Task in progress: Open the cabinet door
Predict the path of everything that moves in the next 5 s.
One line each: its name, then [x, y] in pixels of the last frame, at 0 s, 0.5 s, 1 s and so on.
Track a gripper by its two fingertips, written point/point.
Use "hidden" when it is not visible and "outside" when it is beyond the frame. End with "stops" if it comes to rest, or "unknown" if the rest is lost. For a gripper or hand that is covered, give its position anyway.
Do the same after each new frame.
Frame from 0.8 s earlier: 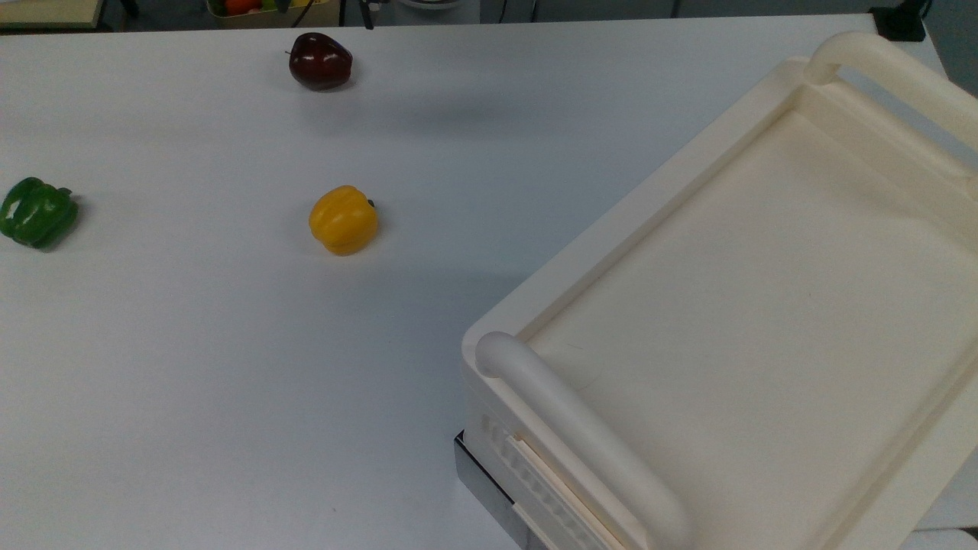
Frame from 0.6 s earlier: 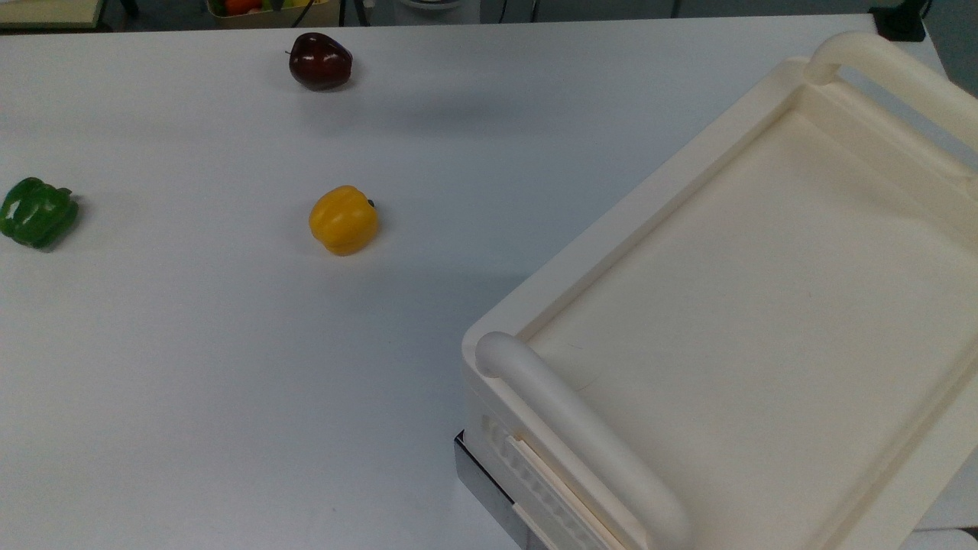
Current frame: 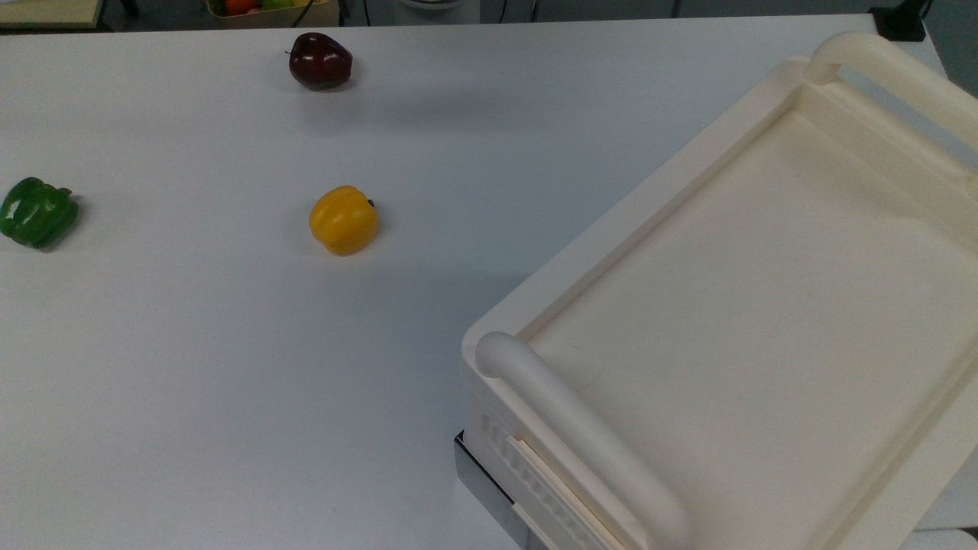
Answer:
gripper: outside/[350, 13] [276, 1]/[356, 13] [315, 30]/[399, 27] [439, 81]/[526, 54] [531, 126]/[606, 91] [599, 173]/[665, 141] [639, 189]/[682, 167] [672, 191]/[699, 177] [687, 187]/[699, 181] [681, 183]/[693, 177] [582, 132]/[594, 125]

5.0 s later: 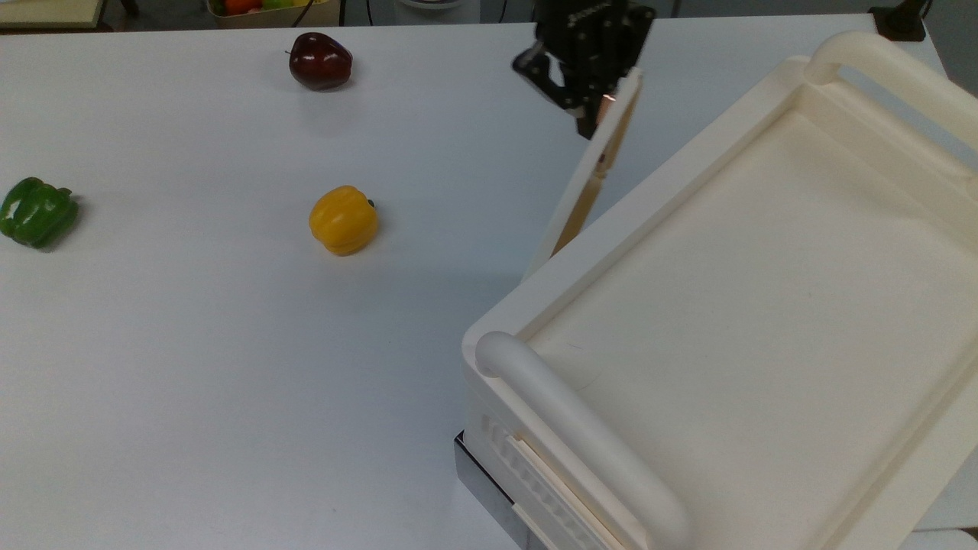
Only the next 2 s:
white cabinet door with copper handle: [562, 223] [464, 224] [385, 257] [349, 285] [341, 290]
gripper: [596, 136]/[608, 130] [402, 82]/[449, 61] [270, 53]/[353, 26] [245, 20]/[328, 15] [284, 7]/[365, 22]

